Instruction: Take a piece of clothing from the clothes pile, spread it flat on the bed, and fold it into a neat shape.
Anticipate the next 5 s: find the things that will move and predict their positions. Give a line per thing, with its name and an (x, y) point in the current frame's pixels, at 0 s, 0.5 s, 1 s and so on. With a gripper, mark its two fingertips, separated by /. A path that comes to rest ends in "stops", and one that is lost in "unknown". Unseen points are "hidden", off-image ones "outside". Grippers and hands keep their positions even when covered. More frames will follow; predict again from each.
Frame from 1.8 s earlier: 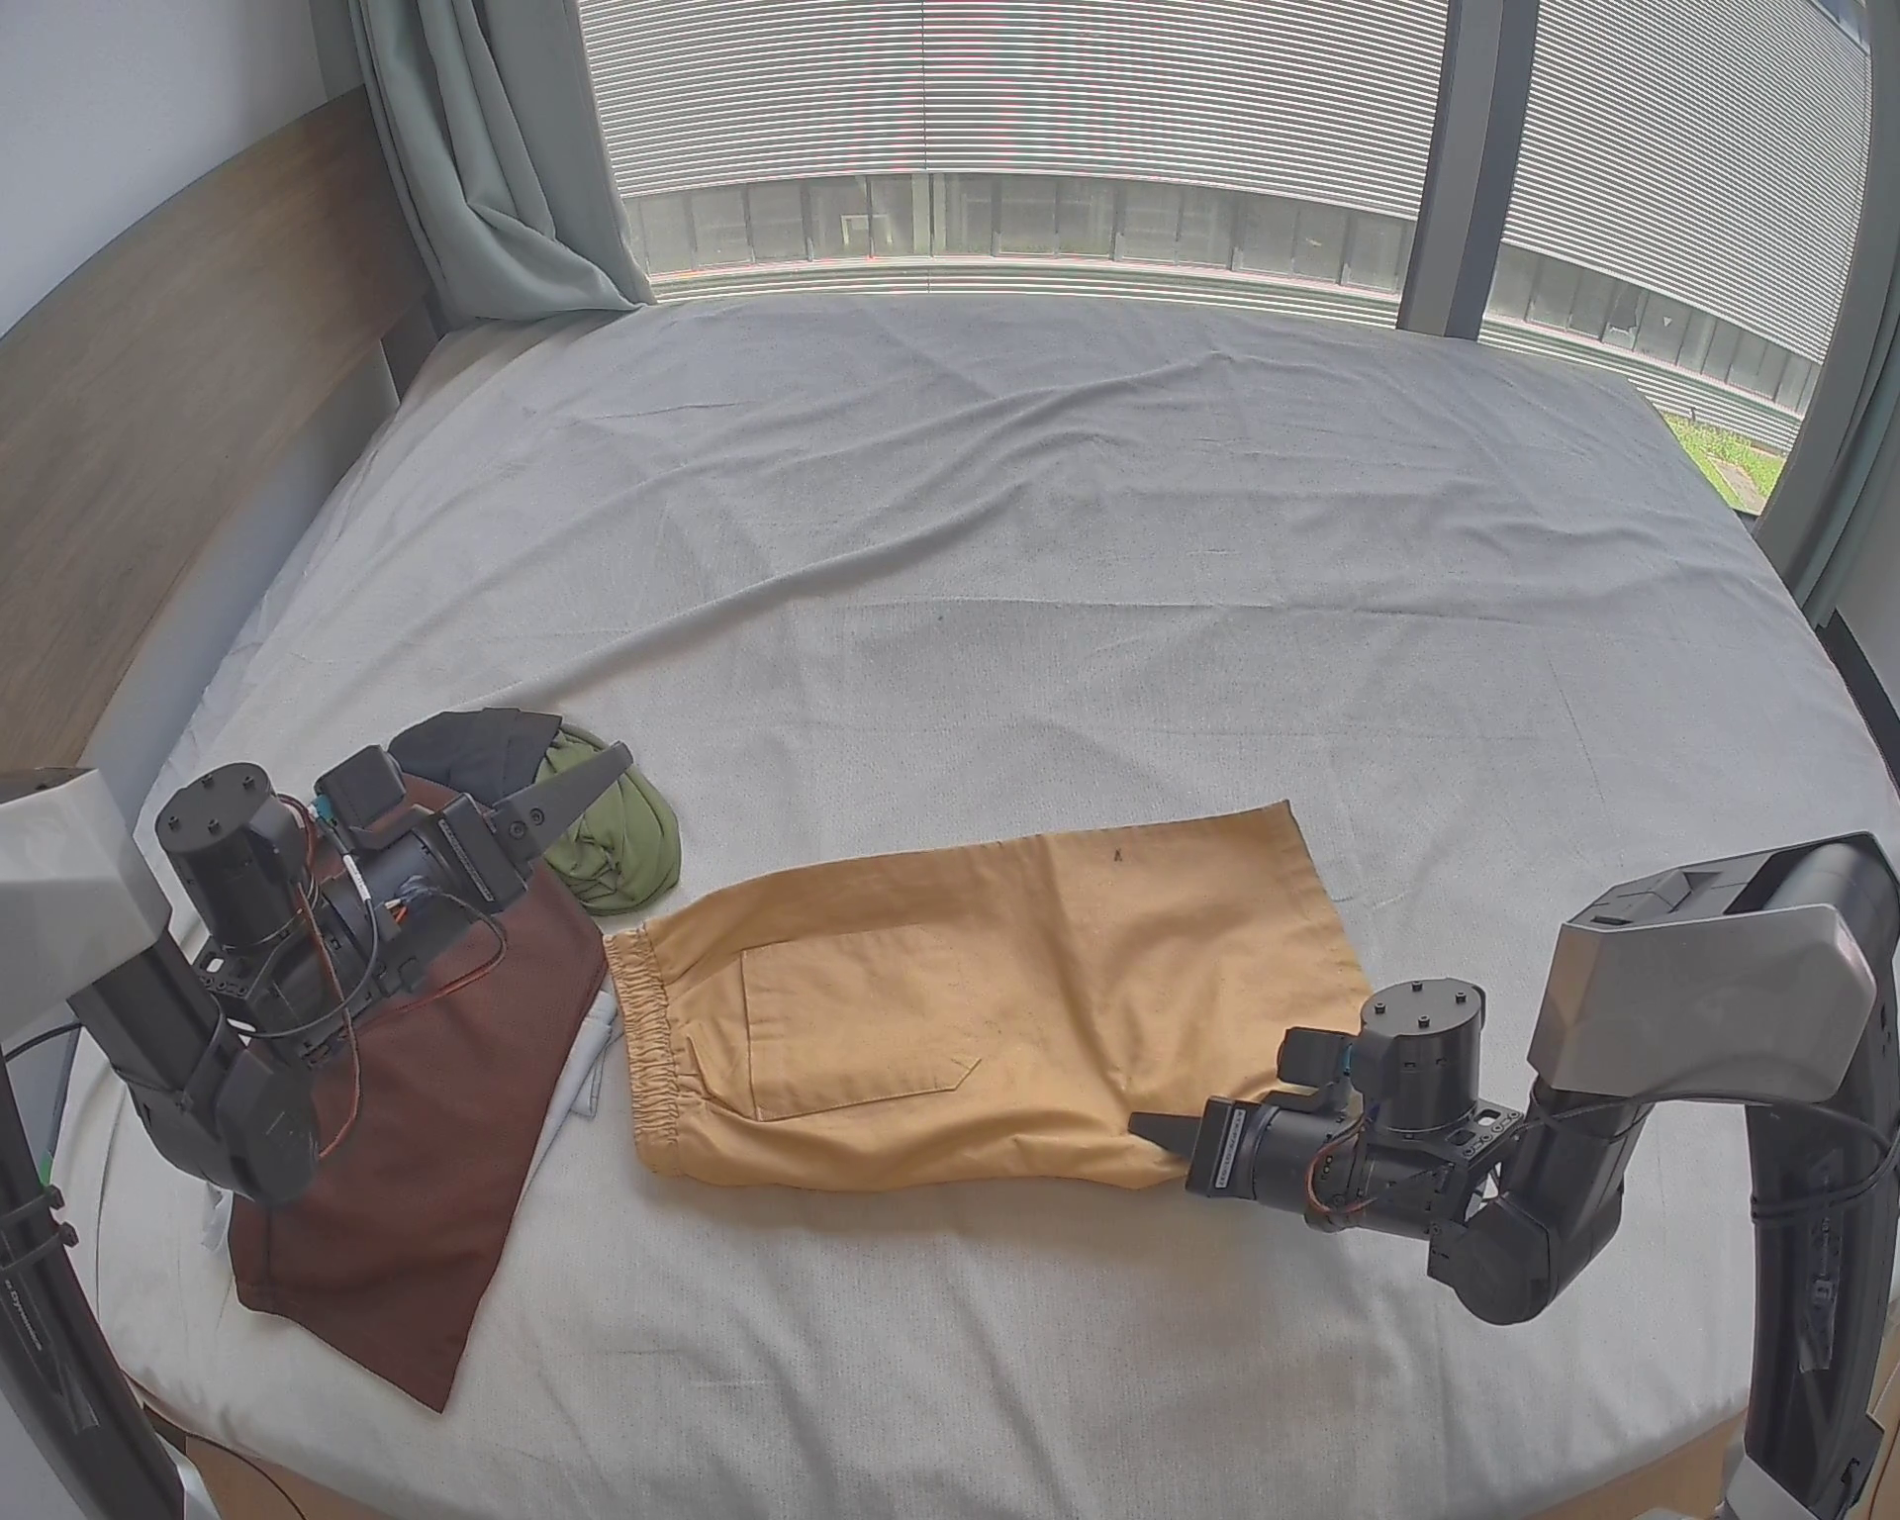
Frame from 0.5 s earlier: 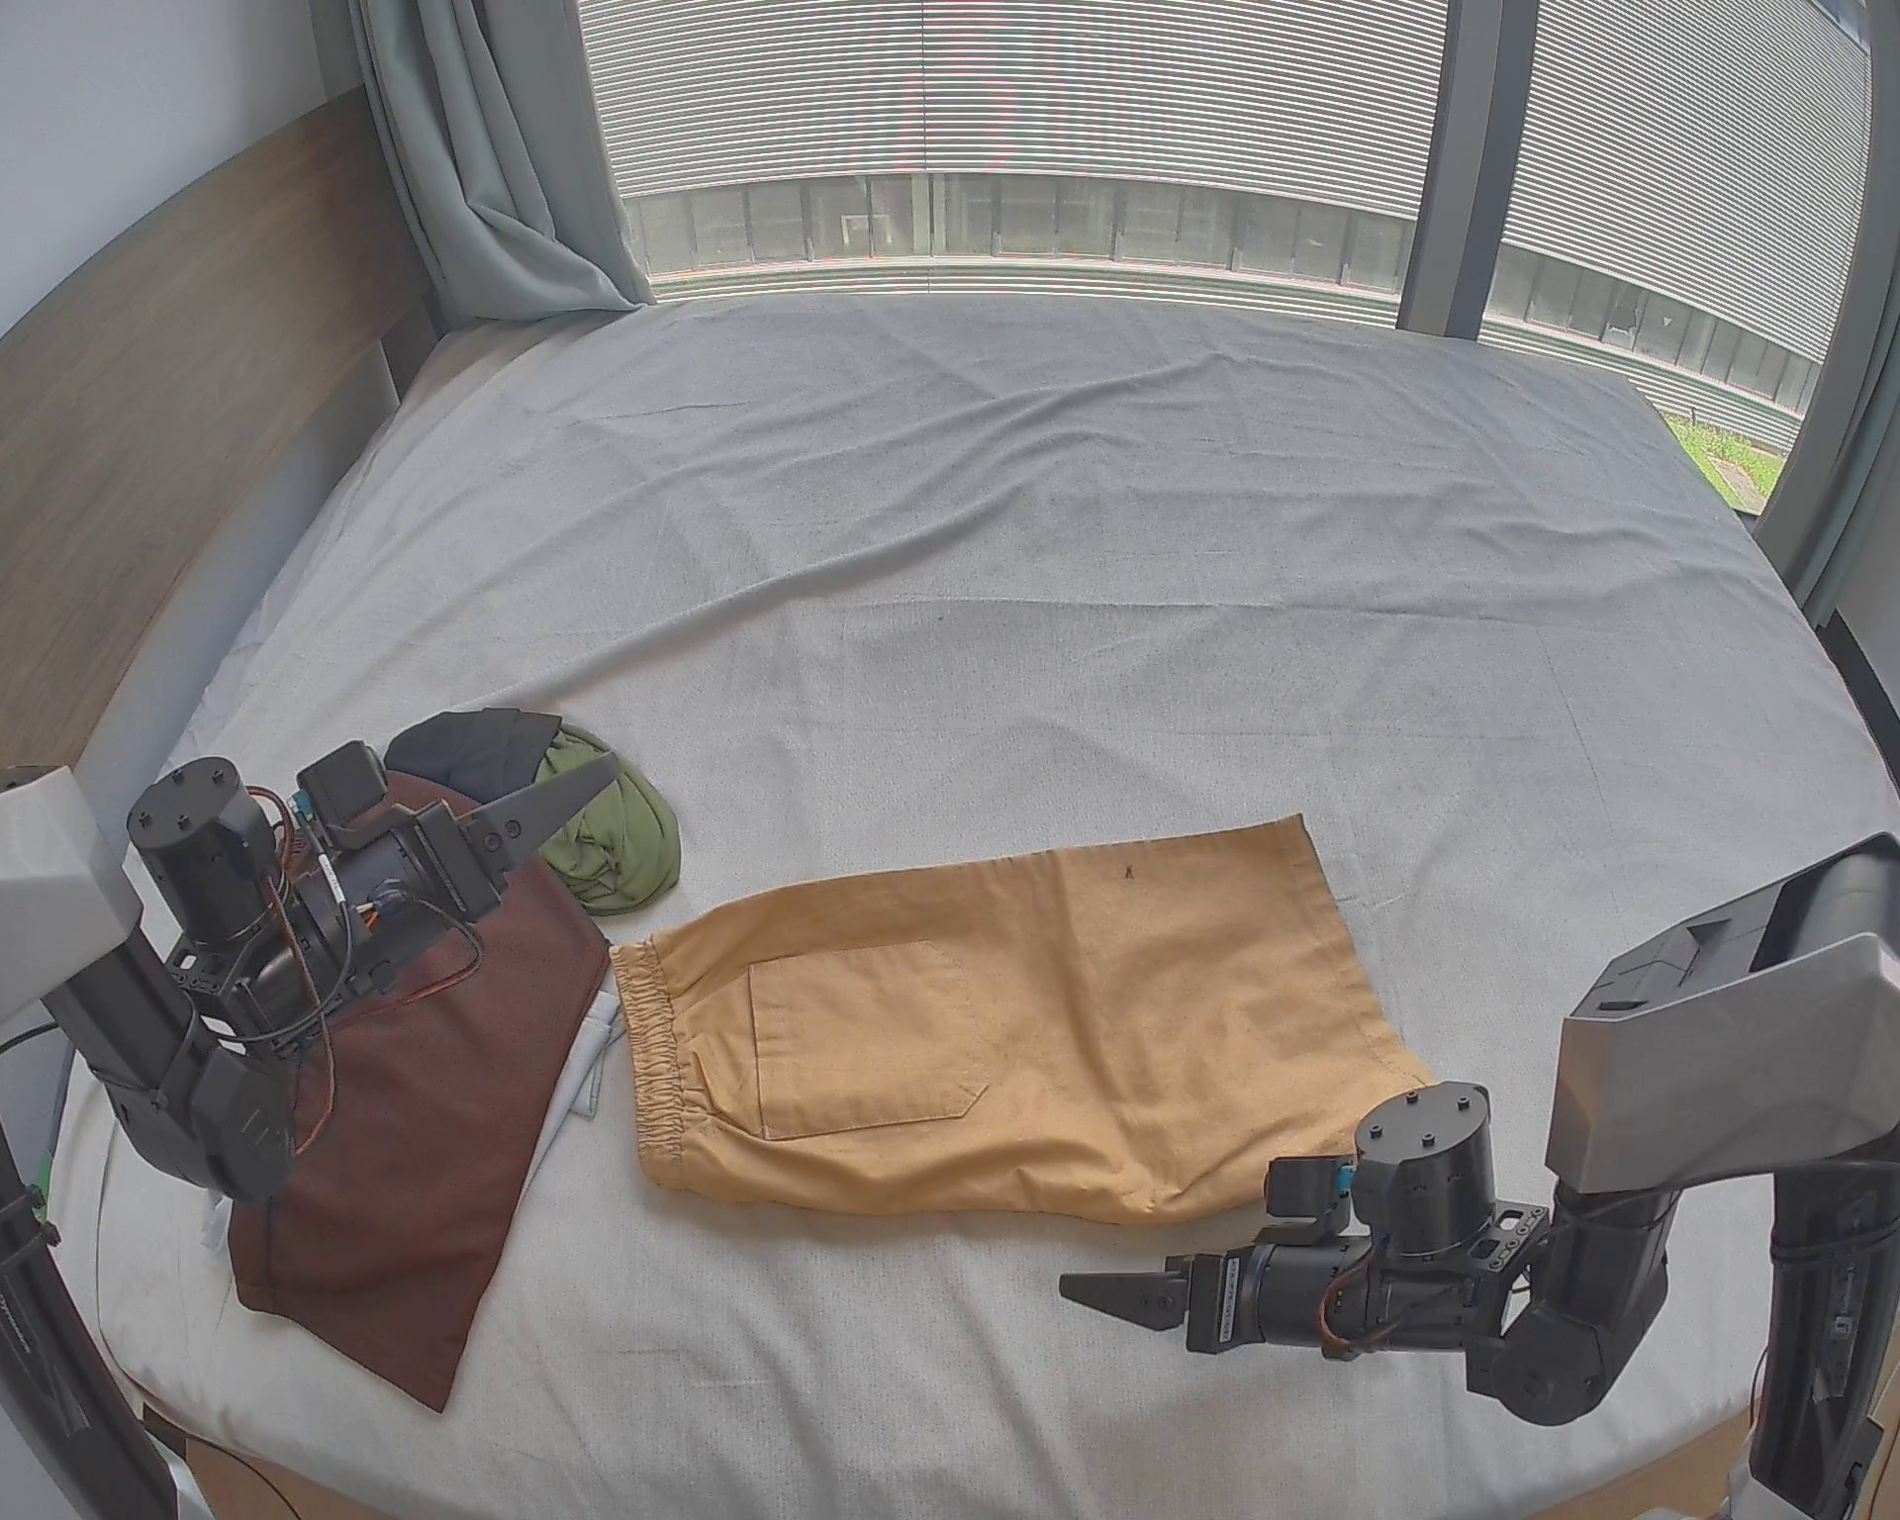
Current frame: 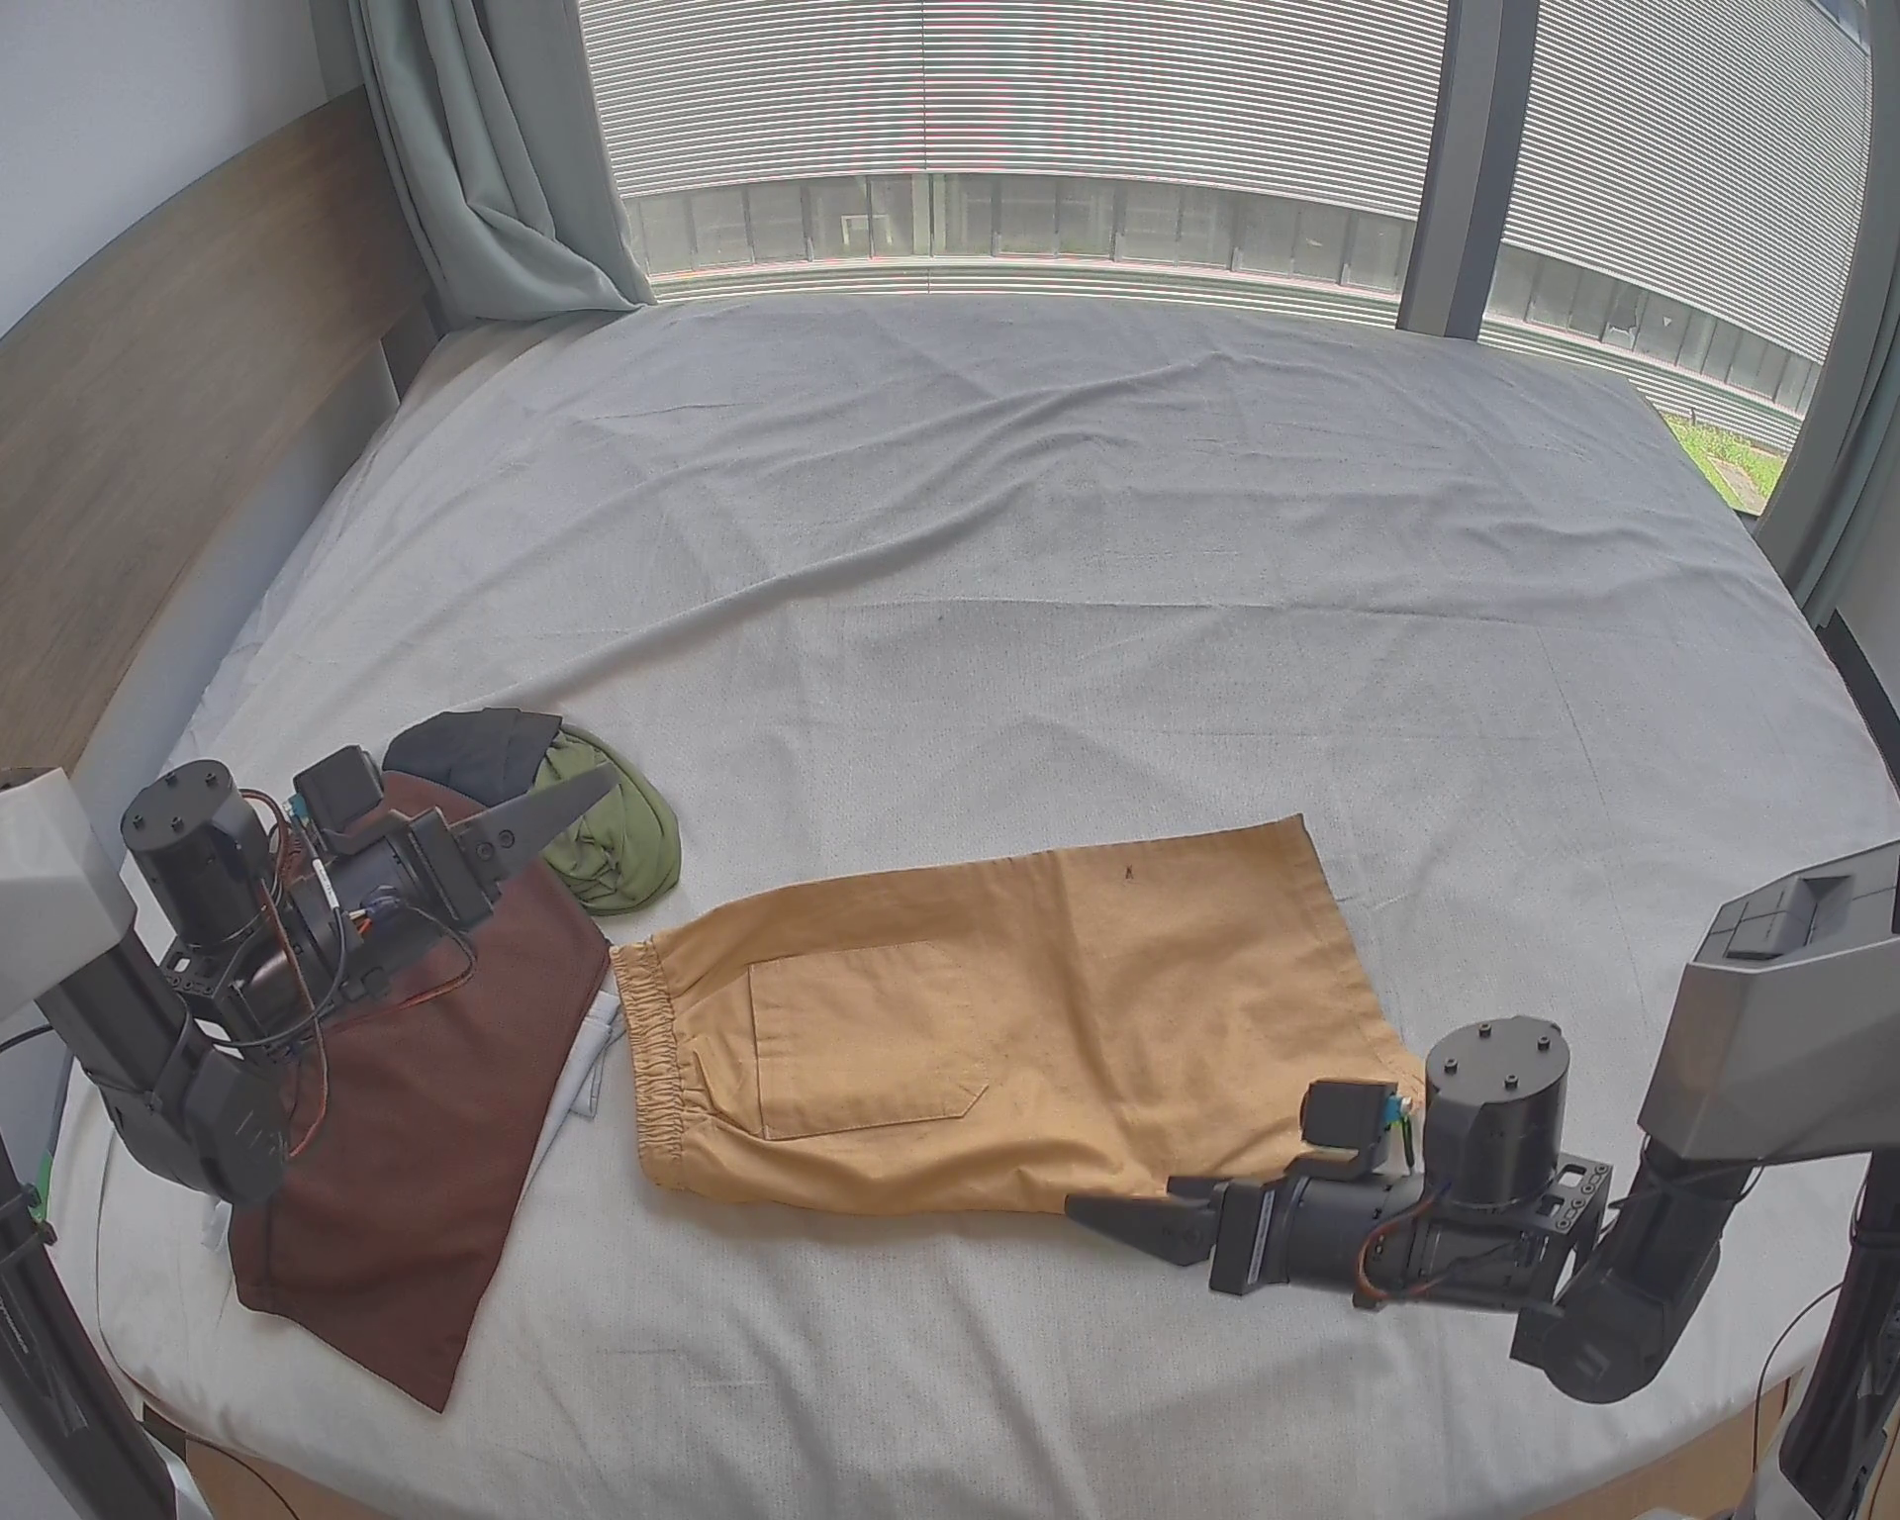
robot's left gripper: (553, 799)/(610, 780) (553, 820)/(608, 804) (555, 835)/(608, 820) (560, 894)/(604, 884) (564, 956)/(617, 941) (599, 1054)/(663, 1043) (614, 1072)/(685, 1056) (656, 1079)/(721, 1044) (676, 1070)/(743, 1030) (701, 1067)/(724, 1054) (708, 1053)/(716, 1049)
robot's right gripper: (1071, 1195)/(1171, 1177) (1153, 1102)/(1242, 1107) (1158, 1146)/(1246, 1152) (1132, 1092)/(1220, 1087) (1152, 1048)/(1237, 1046) stops

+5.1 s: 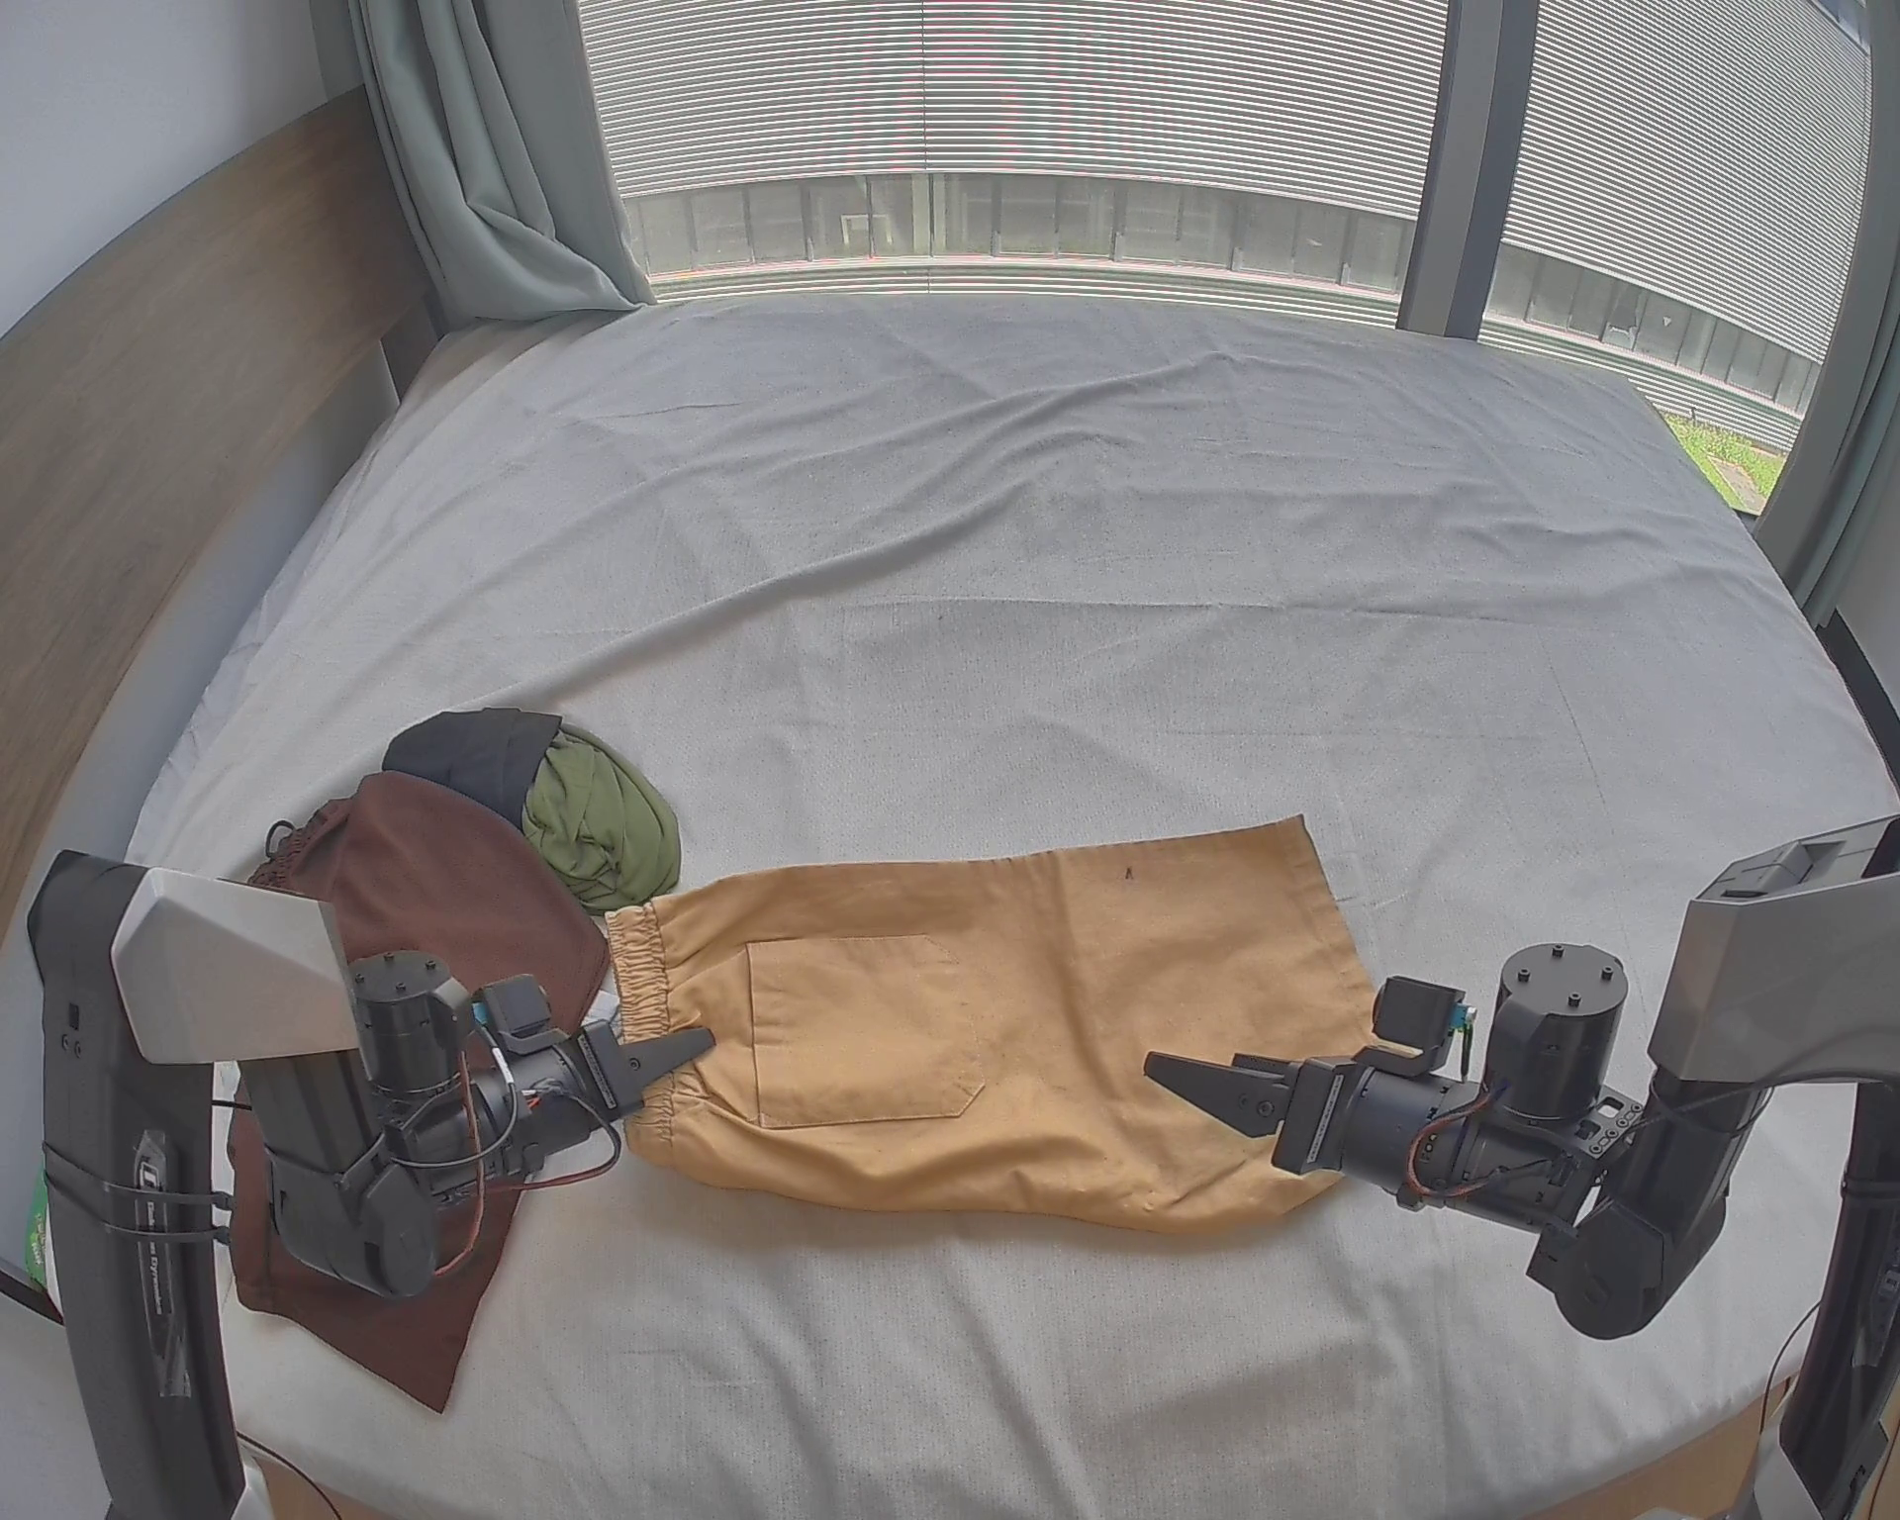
tan shorts: (1018, 1027) (981, 1024) (943, 1020) (907, 1018) (875, 1016) (866, 1017) (895, 1018) (926, 1019) (955, 1022) (978, 1029) (997, 1035)
robot's left gripper: (704, 1044)/(711, 1040) (670, 1008)/(676, 1004) (618, 987)/(622, 982) (567, 966)/(570, 961) (526, 955)/(528, 951) (535, 952)/(539, 947) (612, 933)/(617, 929) (706, 943)/(711, 939) (774, 954)/(780, 952) (835, 973)/(841, 971) (894, 992)/(900, 990)

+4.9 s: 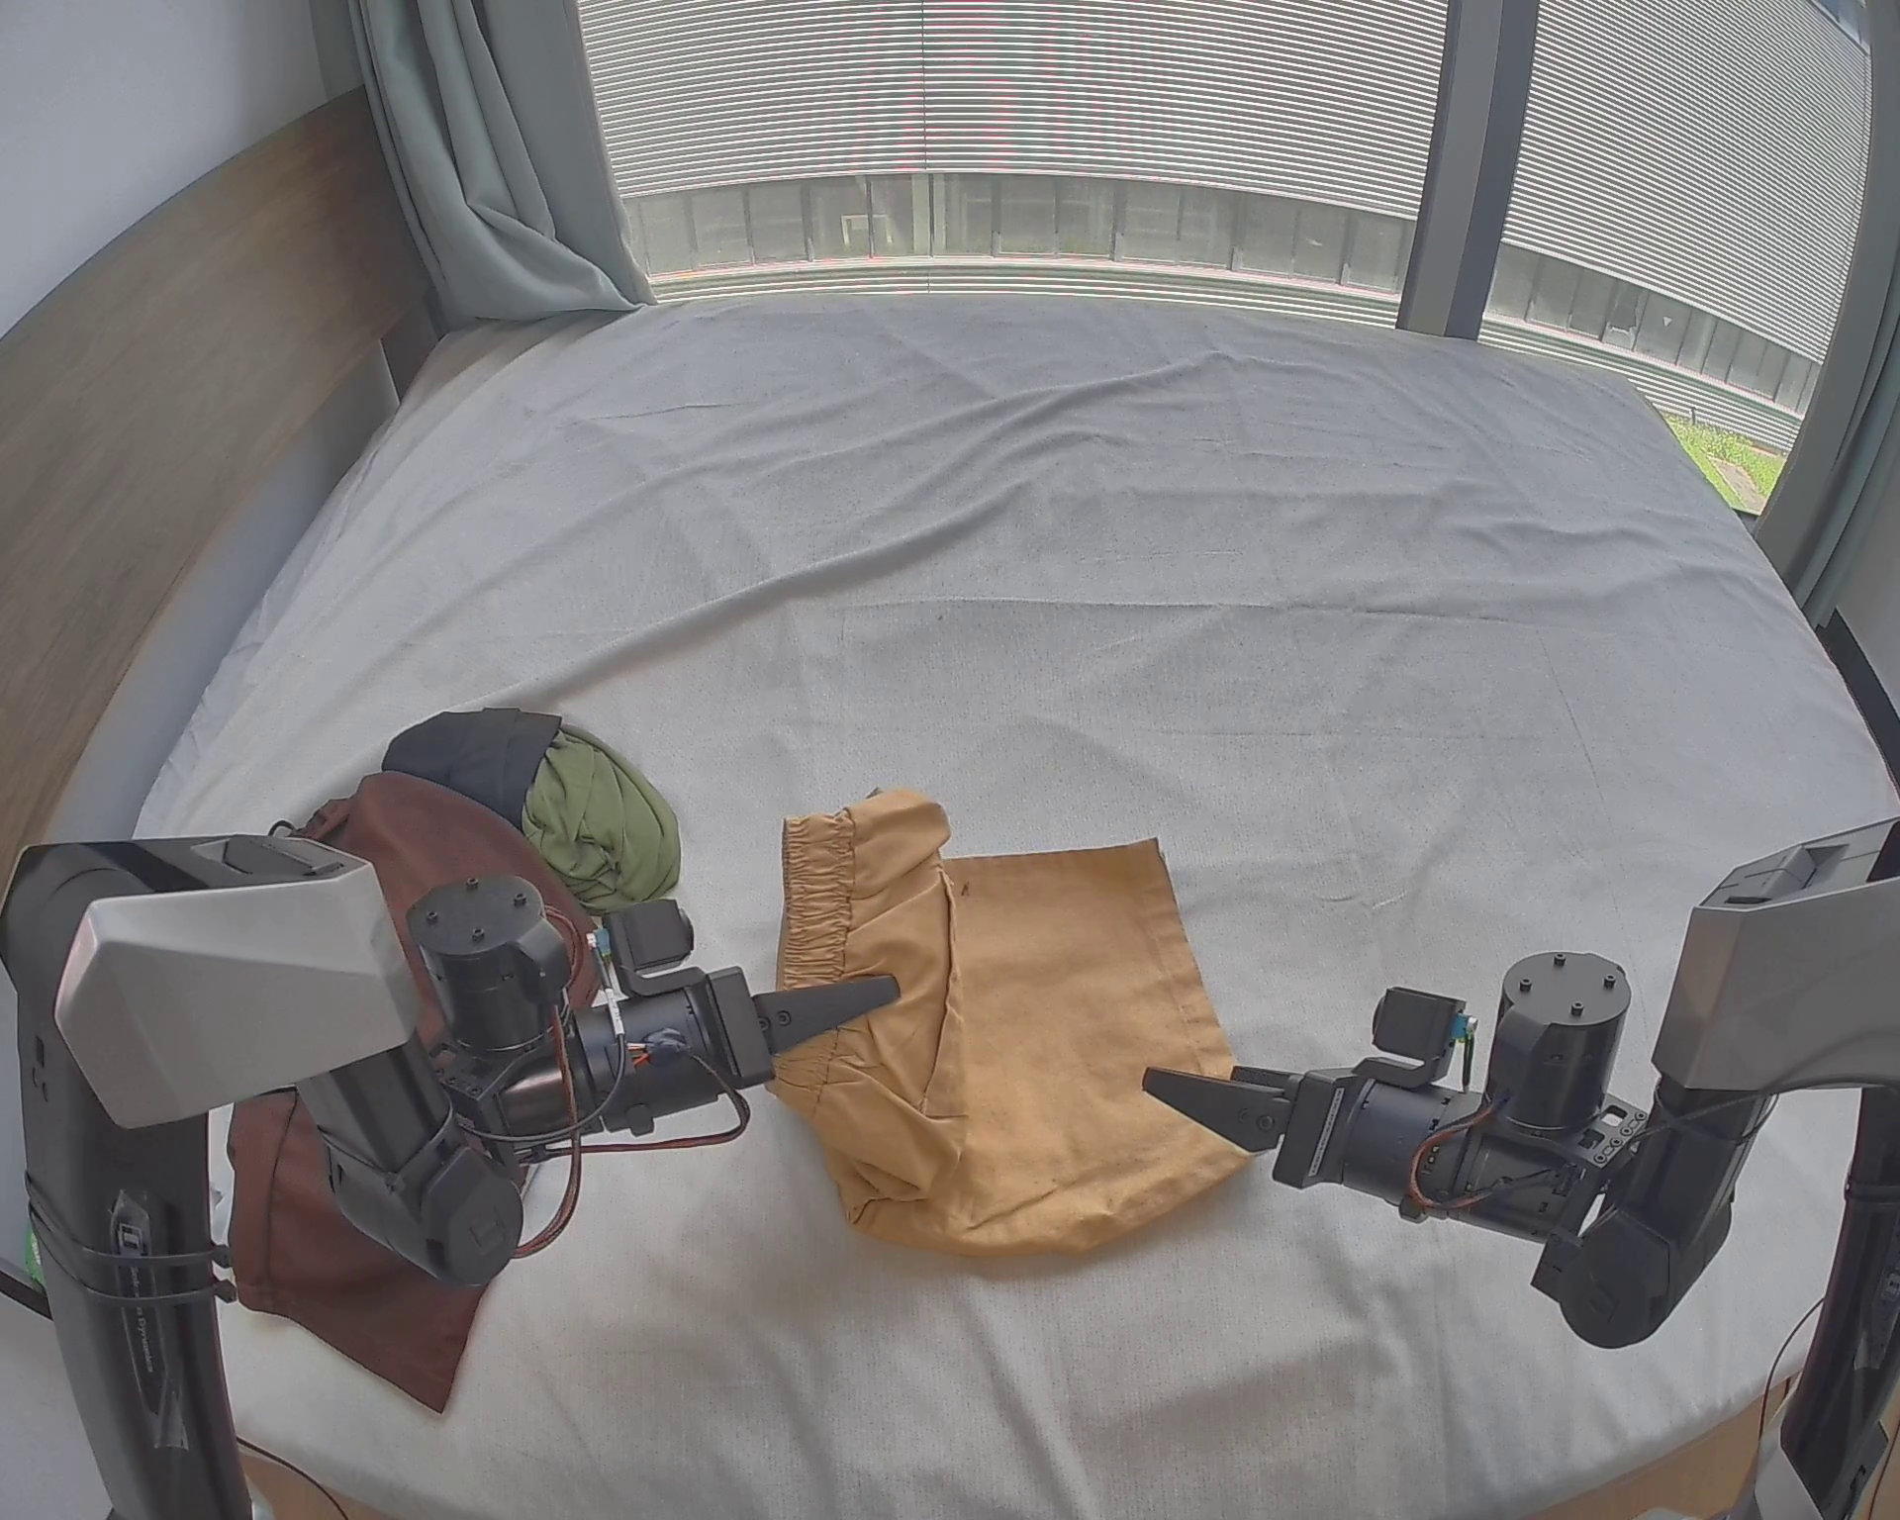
tan shorts: (994, 1036) (1006, 1033) (1021, 1042) (1027, 1048) (1030, 1054) (1041, 1056) (1051, 1057) stops
robot's left gripper: (887, 993)/(893, 991) (936, 970)/(941, 965) (997, 1008)/(1004, 1004) (1015, 1028)/(1021, 1024) (1001, 1046)/(1046, 1014) (978, 1066)/(1038, 1030) (951, 1077)/(1018, 1048) (901, 1064)/(971, 1046) (837, 1031)/(907, 1013) (800, 1002)/(866, 981) (798, 1002)/(864, 981)
robot's right gripper: (1150, 1072)/(1235, 1068) (1149, 1070)/(1234, 1067) (1149, 1066)/(1233, 1063) (1147, 1064)/(1232, 1061) (1146, 1063)/(1231, 1060) (1142, 1065)/(1227, 1062) (1142, 999)/(1224, 998) (1109, 1025)/(1193, 1024) (1116, 1113)/(1204, 1107) (1140, 1144)/(1229, 1132) (1143, 1141)/(1233, 1130)

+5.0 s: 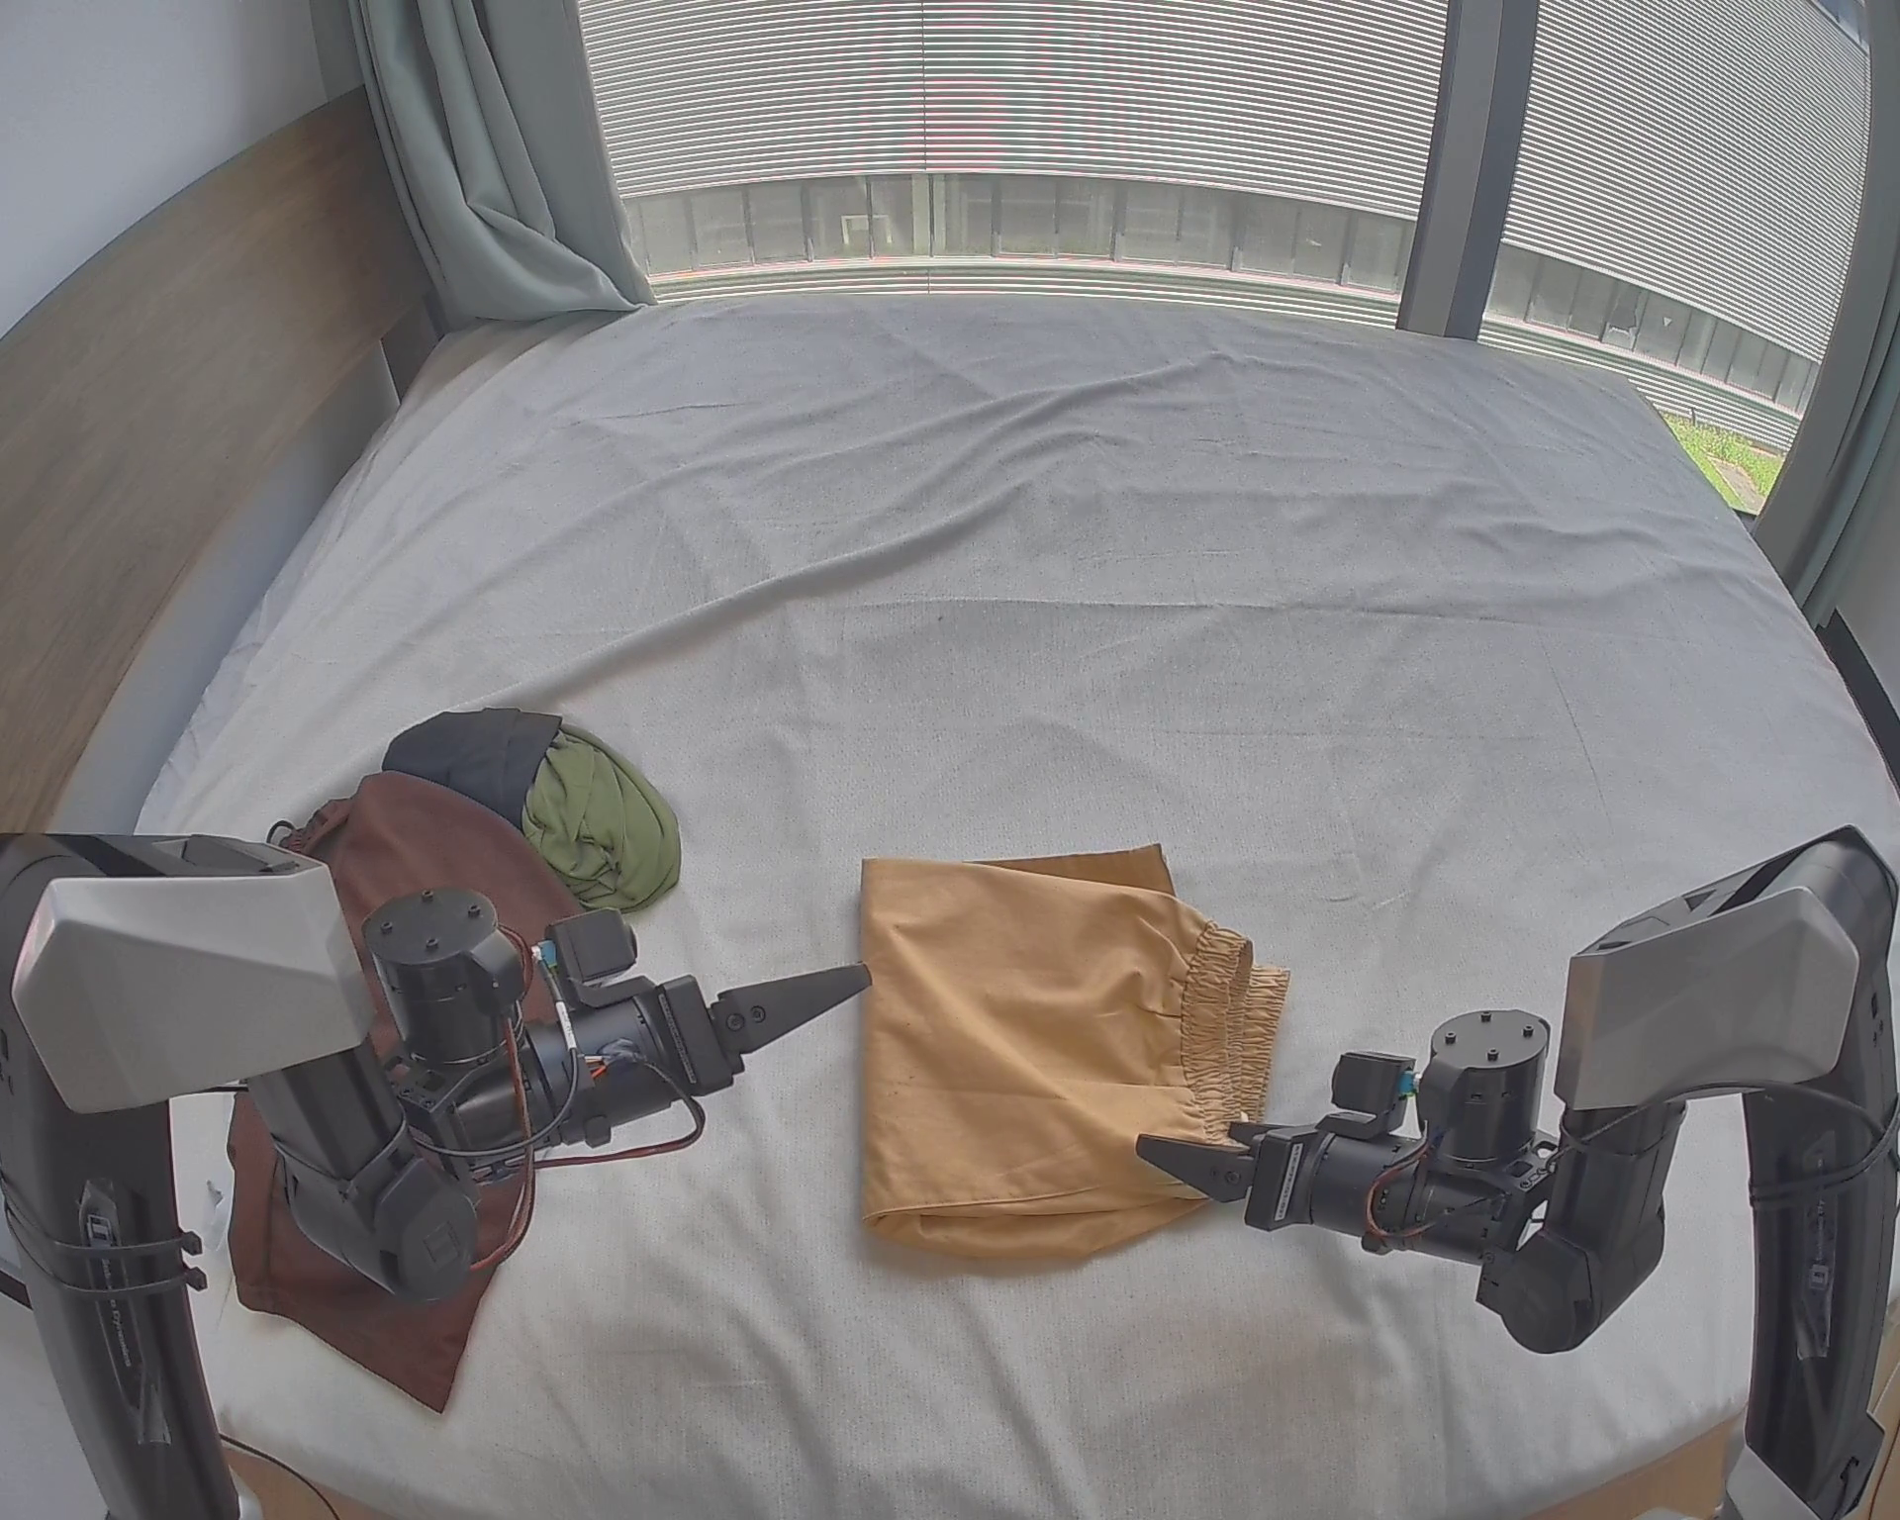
tan shorts: (1060, 1060) (1057, 1057) (1057, 1057) (1057, 1057) (1054, 1056) (1052, 1055) (1051, 1054) (1051, 1054) (1036, 1037) (1031, 1007) (1035, 943)
robot's left gripper: (798, 1002)/(864, 981) (793, 1004)/(862, 988) (788, 1004)/(857, 988) (788, 1007)/(857, 991) (789, 1010)/(857, 994) (788, 1010)/(857, 994) (789, 1010)/(857, 995) (787, 1010)/(855, 994) (747, 986)/(833, 1027) (719, 977)/(809, 1019) (712, 976)/(803, 1017)
robot's right gripper: (1143, 1141)/(1233, 1130) (1162, 1102)/(1252, 1090) (1202, 1120)/(1290, 1116) (1180, 1146)/(1262, 1165) (1114, 1081)/(1188, 1125) (1097, 1084)/(1172, 1126) (1103, 1094)/(1171, 1131) (1127, 1119)/(1144, 1128) (1101, 1065)/(1117, 1075) (1087, 988)/(1102, 997) (1088, 898)/(1101, 908)

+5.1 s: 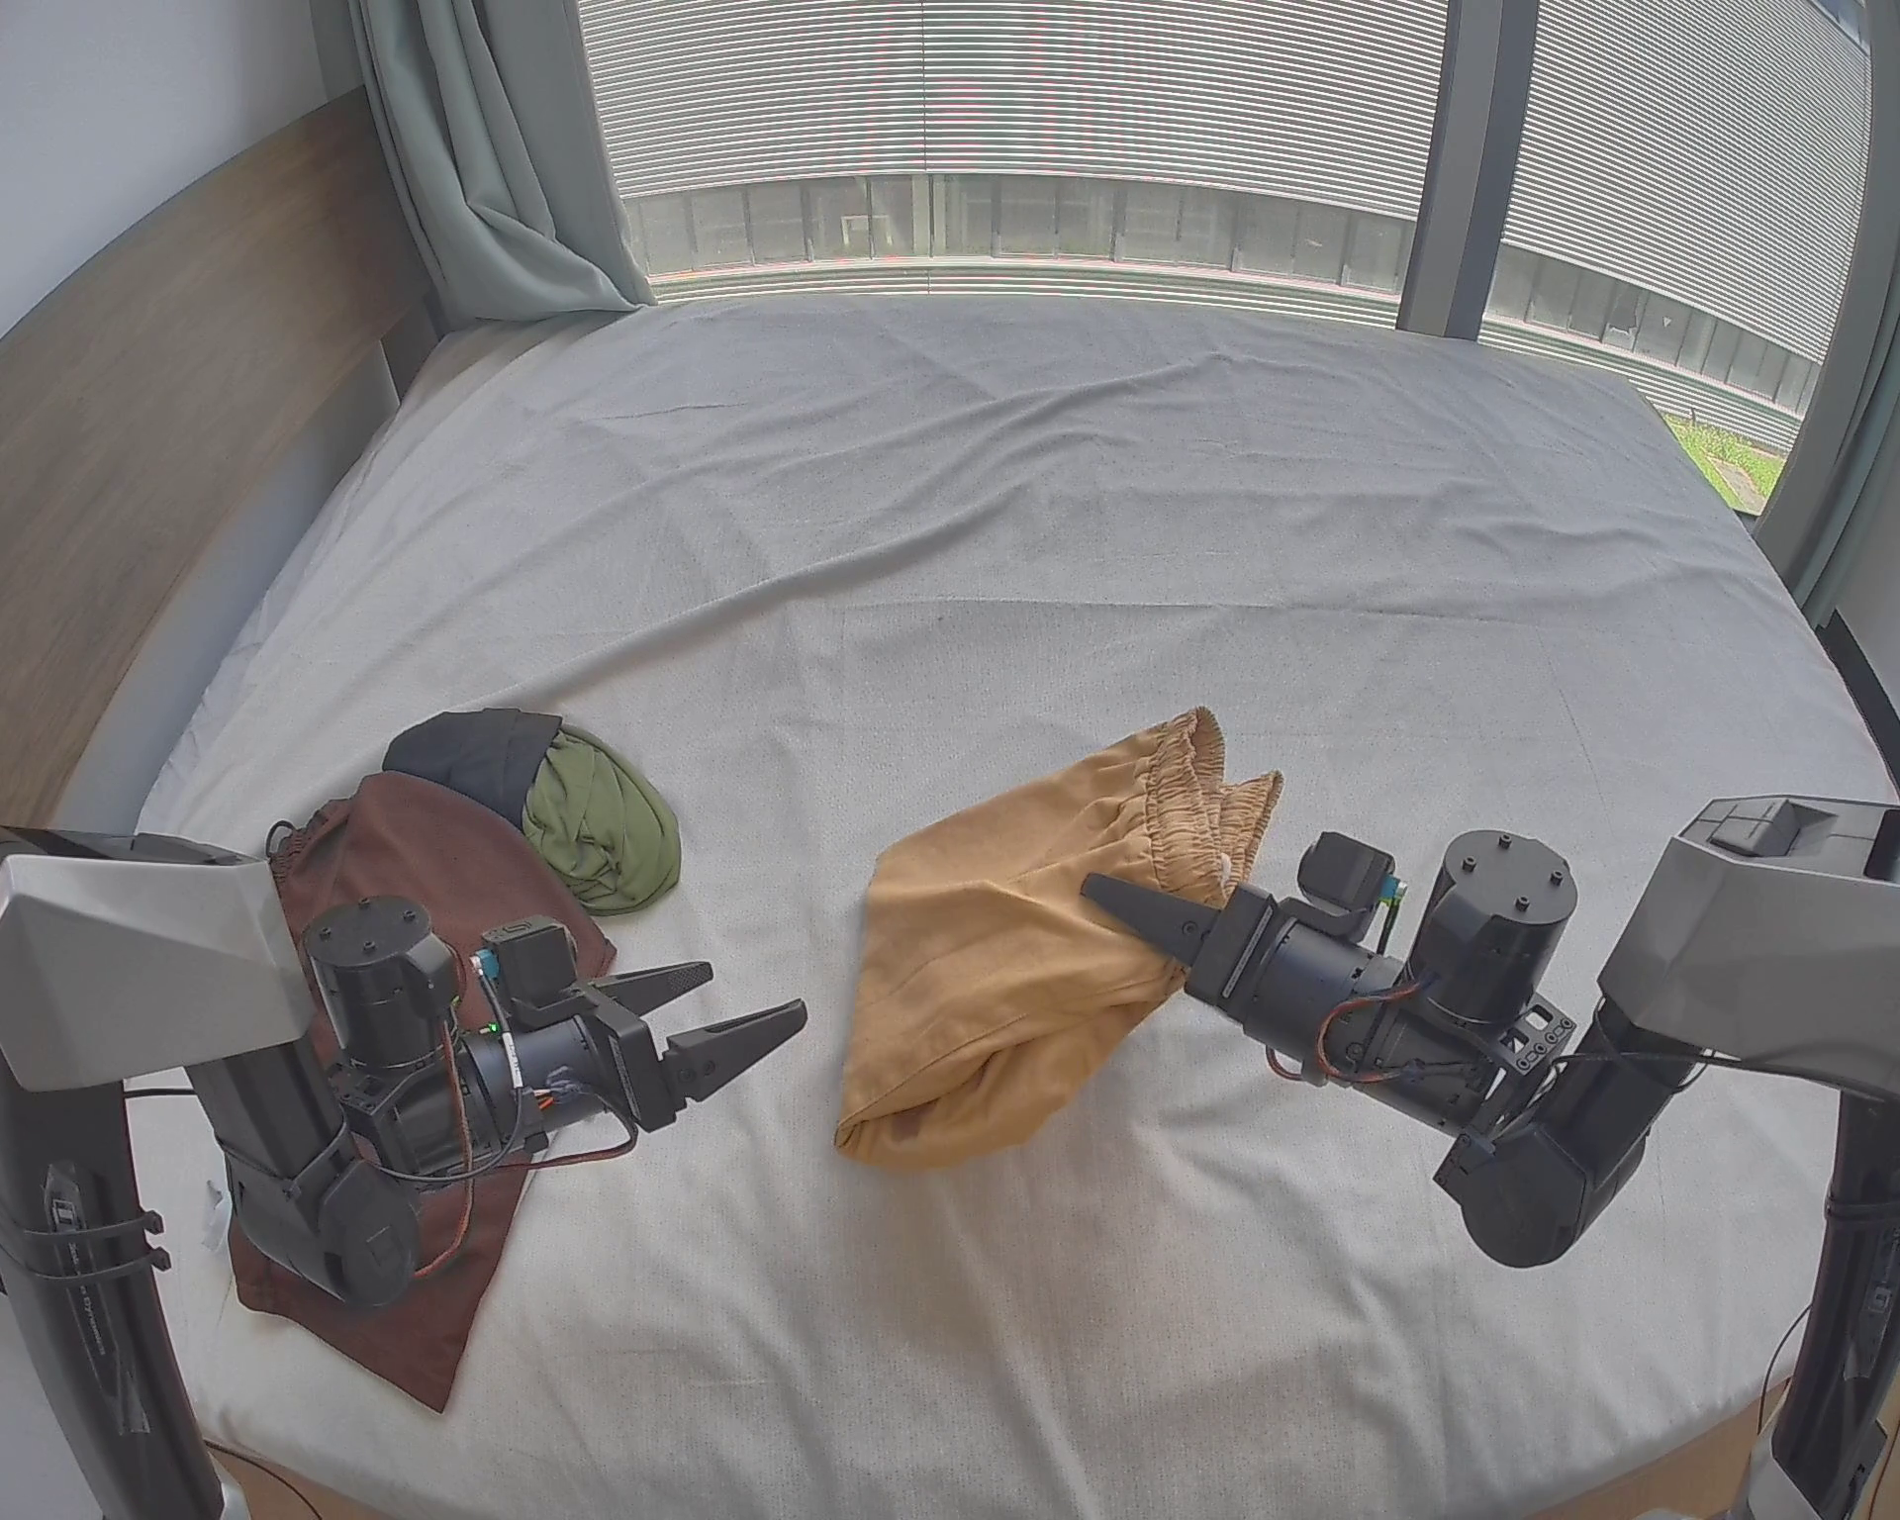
tan shorts: (1036, 929) (1048, 830) (1056, 791) (1052, 789) (1044, 759) (1025, 768) (1012, 768) (1017, 701) (1031, 664) (1047, 749) (1057, 786)
robot's left gripper: (711, 975)/(801, 1016) (702, 961)/(792, 1002) (654, 945)/(740, 997) (546, 912)/(629, 972) (521, 903)/(604, 970) (522, 902)/(607, 973) (522, 903)/(607, 973) (523, 906)/(608, 976) stops
robot's right gripper: (1090, 877)/(1103, 887) (1091, 746)/(1102, 757) (1093, 713)/(1104, 725) (1088, 716)/(1099, 728) (1078, 689)/(1089, 701) (1044, 662)/(1055, 674) (1056, 704)/(1068, 715) (1052, 618)/(1063, 629) (1065, 601)/(1075, 613) (1100, 762)/(1111, 773) (1123, 807)/(1135, 817)

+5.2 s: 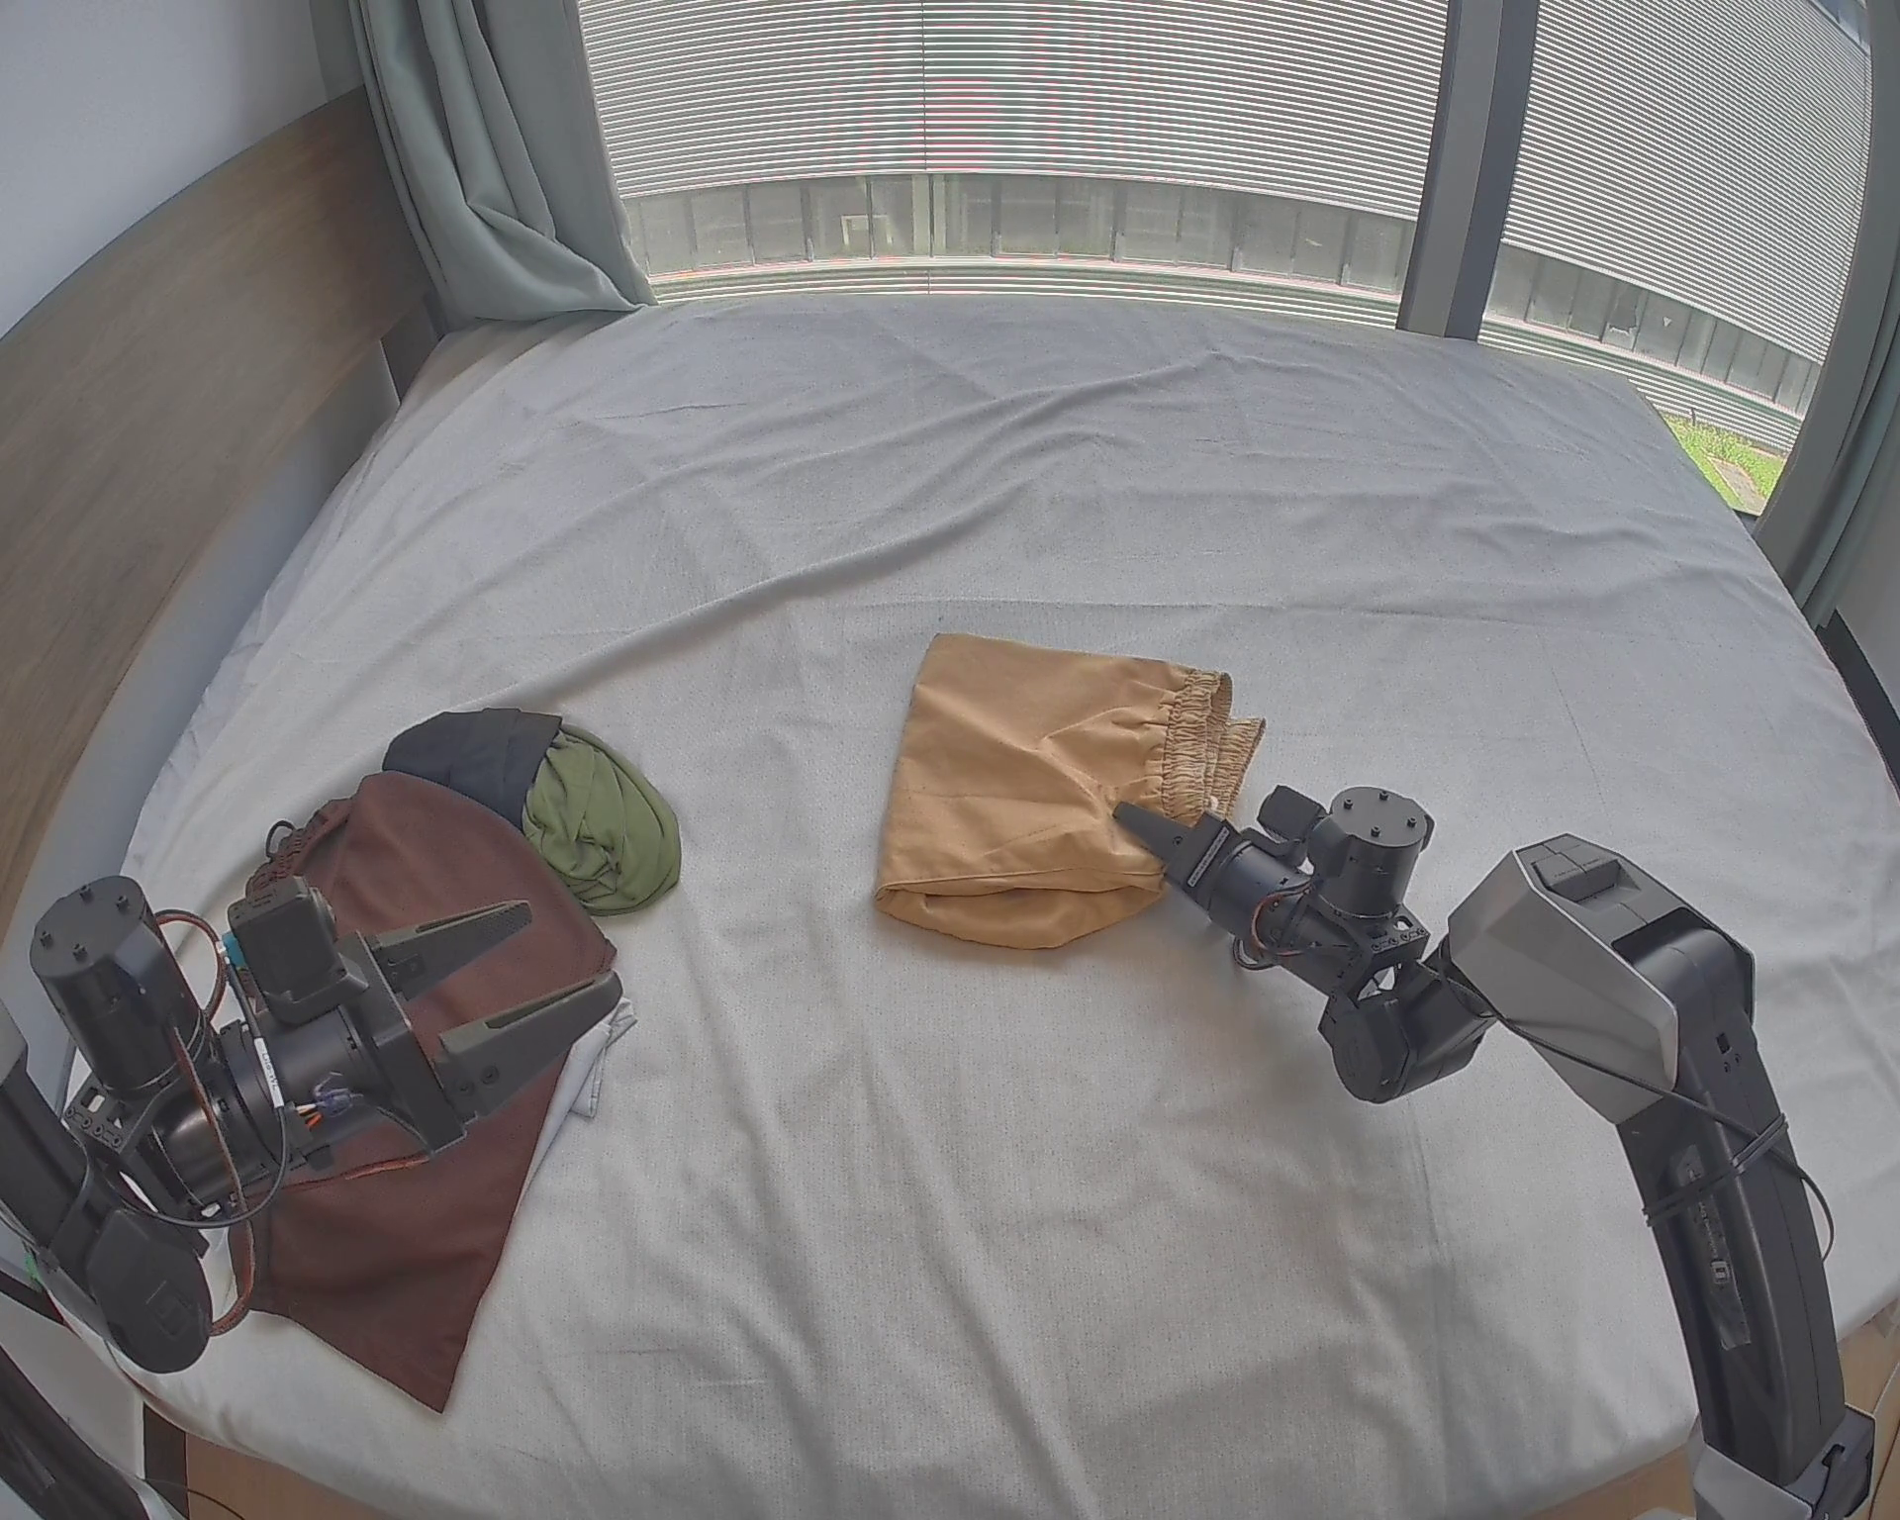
robot's left gripper: (528, 917)/(612, 989) (529, 915)/(613, 988) (528, 911)/(612, 983) (528, 909)/(612, 983) (529, 911)/(613, 984) (533, 917)/(617, 991) (568, 920)/(652, 1004) (638, 911)/(725, 1030) (606, 984)/(703, 1188) (481, 983)/(581, 1267) (304, 1118)/(386, 1430)
robot's right gripper: (1124, 806)/(1135, 815) (1123, 834)/(1179, 877) (1073, 924)/(1141, 958) (1069, 712)/(1126, 757) (1104, 702)/(1153, 749) (1121, 767)/(1170, 810) (1138, 710)/(1188, 756) (1219, 697)/(1289, 713) (1405, 860)/(1490, 782) (1685, 926)/(1746, 808) (1800, 1243)/(1868, 1082)

